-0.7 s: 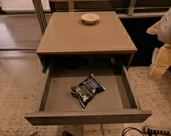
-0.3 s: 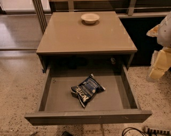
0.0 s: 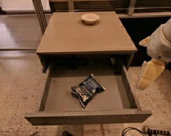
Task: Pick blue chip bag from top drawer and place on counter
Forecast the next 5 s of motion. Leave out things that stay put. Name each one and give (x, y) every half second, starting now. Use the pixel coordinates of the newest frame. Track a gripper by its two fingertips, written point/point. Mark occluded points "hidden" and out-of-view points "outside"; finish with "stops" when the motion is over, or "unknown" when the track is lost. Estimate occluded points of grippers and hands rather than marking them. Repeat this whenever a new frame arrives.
robot gripper: (140, 88)/(139, 44) (114, 100)/(118, 61) (104, 103)/(110, 67) (100, 100)/(106, 65) (91, 93)/(97, 62) (85, 97)/(91, 69) (82, 103)/(88, 75) (82, 103)/(88, 76) (81, 103)/(88, 77) (81, 101)/(89, 79) (82, 97)/(88, 79)

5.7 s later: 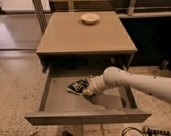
blue chip bag: (84, 87) (84, 87) (83, 82) (82, 74) (81, 67) (80, 58) (79, 44) (78, 37) (79, 36) (80, 37) (80, 37)
robot gripper: (83, 92)/(87, 80) (83, 92)/(87, 80) (82, 86)/(87, 75) (82, 78)/(86, 67) (82, 71)/(86, 60) (81, 63)/(86, 51) (80, 49)/(84, 36) (79, 42)/(83, 29) (79, 40)/(83, 29) (80, 41)/(84, 31) (80, 41)/(84, 30)

